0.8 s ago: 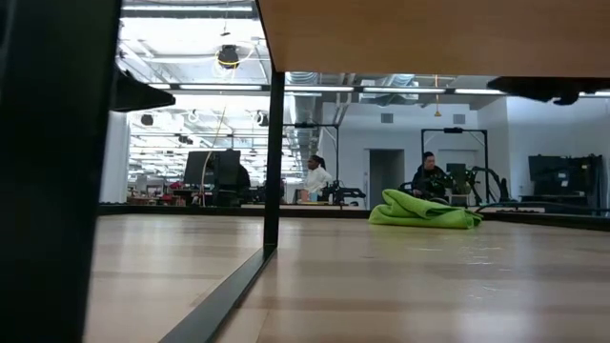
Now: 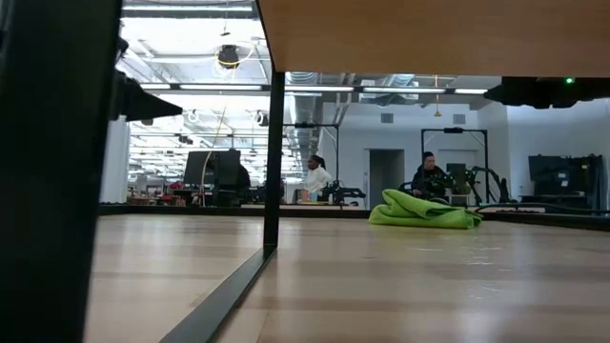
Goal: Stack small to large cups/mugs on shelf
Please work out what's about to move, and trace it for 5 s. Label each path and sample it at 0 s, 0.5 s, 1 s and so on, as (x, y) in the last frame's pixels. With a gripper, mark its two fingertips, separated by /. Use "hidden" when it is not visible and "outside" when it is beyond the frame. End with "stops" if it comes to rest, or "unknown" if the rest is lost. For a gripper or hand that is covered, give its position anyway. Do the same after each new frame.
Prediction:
left gripper: (183, 111)/(180, 109) (184, 107)/(181, 105) (181, 95)/(176, 98) (176, 98)/(172, 102) (171, 104)/(167, 108) stops
right gripper: (483, 94)/(486, 96) (482, 103)/(484, 106) (482, 109)/(484, 111) (482, 113)/(484, 116) (482, 117)/(484, 120) stops

